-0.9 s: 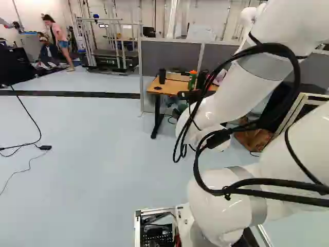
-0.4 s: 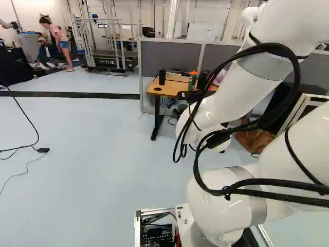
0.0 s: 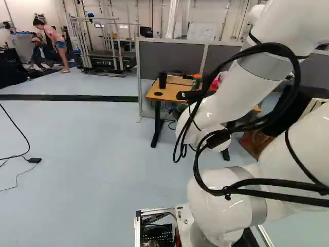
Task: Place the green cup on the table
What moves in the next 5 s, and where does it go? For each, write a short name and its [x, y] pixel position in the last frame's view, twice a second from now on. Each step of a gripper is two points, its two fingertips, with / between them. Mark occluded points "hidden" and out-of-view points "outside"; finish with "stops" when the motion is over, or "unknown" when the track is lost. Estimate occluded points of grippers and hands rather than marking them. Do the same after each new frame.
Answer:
green cup: [182, 112] [182, 112] [182, 112] [183, 103] [183, 97] hidden hidden [185, 103] stops
robot gripper: [176, 112]/[189, 113] [176, 112]/[189, 113] [176, 112]/[189, 113] [177, 102]/[189, 103] [178, 95]/[189, 96] [179, 95]/[190, 96] [179, 98]/[190, 99] [180, 101]/[190, 102] [180, 102]/[190, 103] [179, 102]/[191, 103] [178, 101]/[193, 102]

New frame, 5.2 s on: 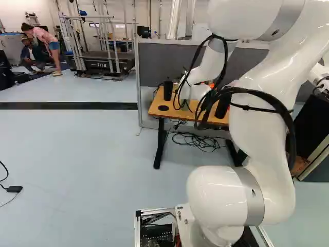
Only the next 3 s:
robot gripper: [177, 100]/[194, 101] [179, 95]/[196, 96] [180, 93]/[198, 94] [180, 93]/[198, 94] [177, 97]/[196, 98] [173, 103]/[193, 104] [171, 110]/[192, 111]

